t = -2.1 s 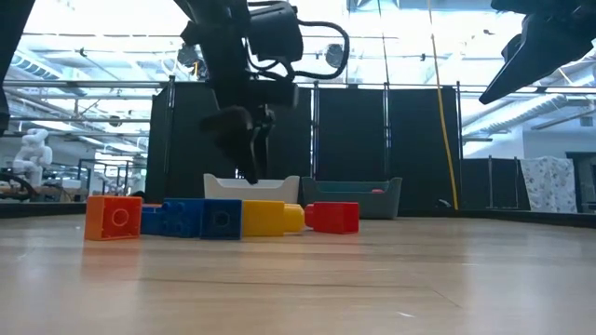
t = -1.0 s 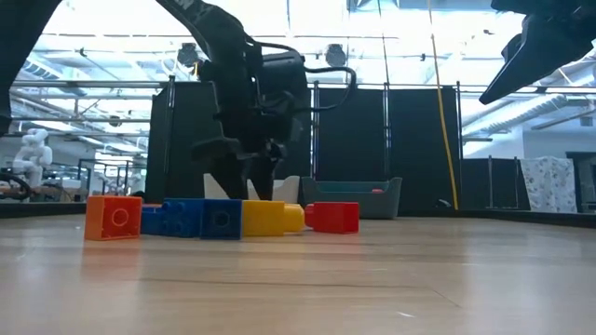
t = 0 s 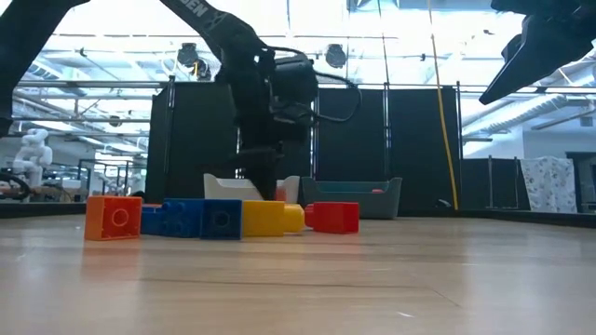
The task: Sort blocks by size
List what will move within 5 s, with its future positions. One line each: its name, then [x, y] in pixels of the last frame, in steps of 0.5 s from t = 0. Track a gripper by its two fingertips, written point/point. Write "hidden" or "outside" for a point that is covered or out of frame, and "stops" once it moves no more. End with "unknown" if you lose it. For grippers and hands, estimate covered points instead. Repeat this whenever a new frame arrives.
small orange block: [275, 196] [302, 153] hidden hidden hidden hidden hidden hidden hidden hidden hidden
large red block: [332, 217] [332, 217] [332, 217] [332, 217] [332, 217] [332, 217] [339, 206] [352, 168] [333, 184] [331, 192] [332, 194]
robot's left gripper: [276, 192]/[274, 196] [283, 149]/[287, 154] [256, 163]/[265, 168] [295, 163]/[292, 160] [347, 134]/[328, 133] [344, 211]/[321, 221] [349, 212]/[338, 218] [354, 144]/[358, 151] [334, 148]/[341, 152] [333, 147]/[329, 139] [308, 164]/[296, 153]

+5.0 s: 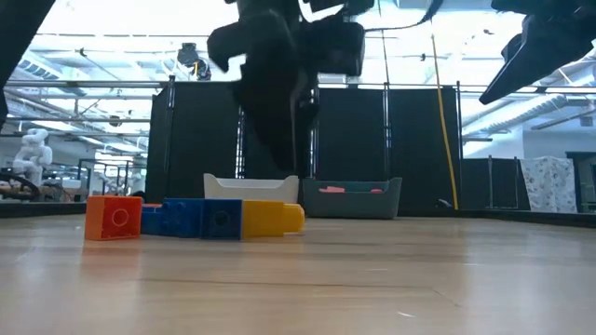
large yellow block: [270, 218] [265, 219] [258, 219] [281, 216] [304, 206] [327, 165] [346, 171] [364, 194] stops
blue block: [221, 219] [219, 219] [209, 220] stops
robot's left gripper: [308, 164]/[296, 153] [292, 193]/[286, 191] [251, 203]/[243, 209] [260, 212]/[254, 218] [317, 190]/[317, 195] [346, 129]/[351, 132] [336, 153]/[345, 155] [315, 160]/[313, 164] [256, 134]/[268, 132] [235, 167]/[257, 168] [223, 218]/[238, 225]
robot's right gripper: [489, 97]/[483, 101] [490, 97]/[483, 102] [490, 97]/[483, 102] [490, 97]/[483, 102] [490, 97]/[484, 102] [490, 97]/[483, 102] [490, 98]/[483, 102] [490, 98]/[483, 102] [499, 129]/[491, 128] [496, 126]/[488, 126] [496, 125]/[488, 126]

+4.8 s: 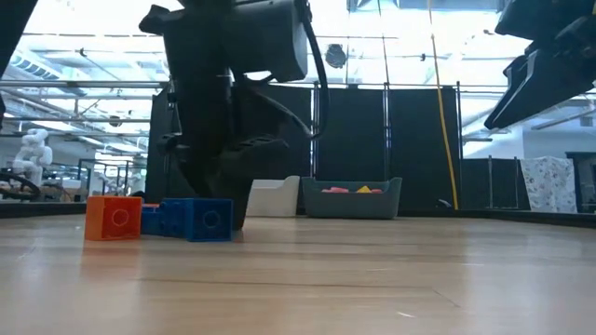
large blue block: hidden hidden hidden hidden hidden hidden hidden hidden hidden [213, 174] [245, 190]
small orange block: [151, 214] [151, 214] [151, 214] [151, 214] [151, 214] [151, 214] [151, 214] [151, 214] [169, 204] [247, 175] [281, 191]
robot's left gripper: [221, 210]/[242, 220] [238, 203]/[244, 208] [243, 143]/[249, 146] [242, 166]/[250, 167] [226, 148]/[237, 150] [147, 161]/[168, 163] [122, 187]/[151, 191] [119, 201]/[143, 209] [154, 181]/[170, 184] [245, 159]/[259, 158] [270, 184]/[290, 182]

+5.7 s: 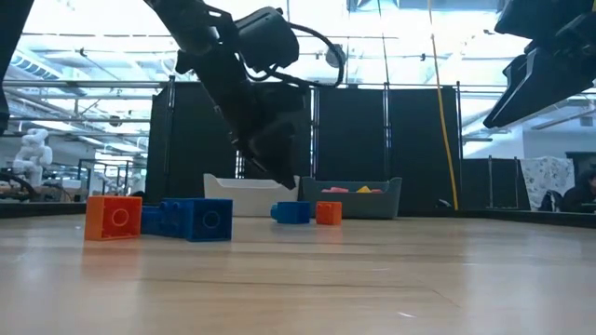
large blue block: [291, 212] [291, 212] [291, 212] [287, 212] [294, 197] [337, 140] [327, 156] [327, 189] [327, 189] hidden [327, 189]
small orange block: [329, 213] [329, 213] [329, 213] [329, 213] [338, 213] [373, 213] [374, 213] [374, 213] [374, 213] [369, 213] [377, 212]
robot's left gripper: [285, 173]/[296, 178] [299, 176]/[296, 182] [301, 182]/[297, 189] [301, 199]/[294, 207] [297, 205]/[294, 209] [346, 114]/[353, 115] [329, 149]/[337, 149] [338, 135]/[357, 135] [363, 147]/[389, 153] [360, 199]/[388, 211] [369, 205]/[387, 212]

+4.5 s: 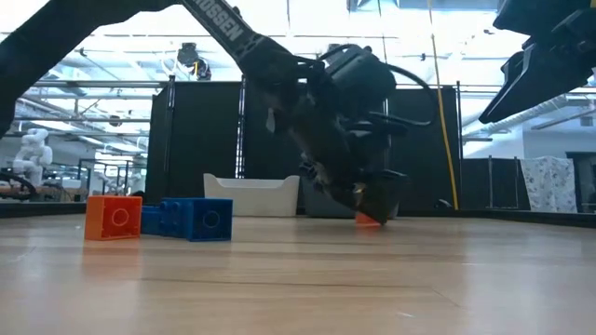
small orange block: [369, 213] [377, 212] [382, 212] [382, 212] [382, 212] [382, 212] [387, 212] [397, 212] stops
robot's left gripper: [360, 199]/[388, 211] [369, 205]/[387, 212] [393, 193]/[394, 193] [408, 157]/[417, 163] [394, 163]/[418, 169] [390, 182]/[414, 190] [383, 200]/[404, 209] [389, 205]/[402, 209] [386, 196]/[406, 208] [396, 189]/[420, 198] [396, 191]/[416, 198]

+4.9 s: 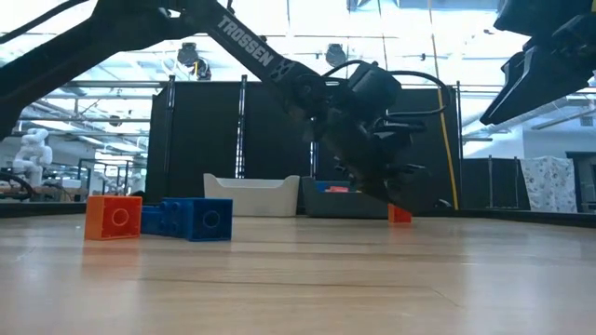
small orange block: [399, 212] [403, 213] [419, 195] [343, 183] [268, 172] hidden hidden hidden hidden hidden hidden
blue block: [209, 220] [209, 220] [209, 220] [209, 220] [209, 220] [209, 220] [209, 220] [209, 220] [185, 223] [174, 225] [220, 164]
small blue block: [181, 218] [181, 218] [181, 218] [181, 218] [181, 218] [181, 218] [181, 218] [181, 218] [200, 215] [205, 214] [221, 216]
robot's left gripper: [395, 190]/[416, 198] [403, 208]/[417, 213] [419, 179]/[429, 180] [303, 132]/[310, 134] [251, 162]/[260, 165] [256, 160]/[270, 166] [266, 148]/[272, 149] [241, 130]/[253, 126] [218, 210]/[231, 224] [205, 237]/[210, 249] [253, 162]/[262, 167]

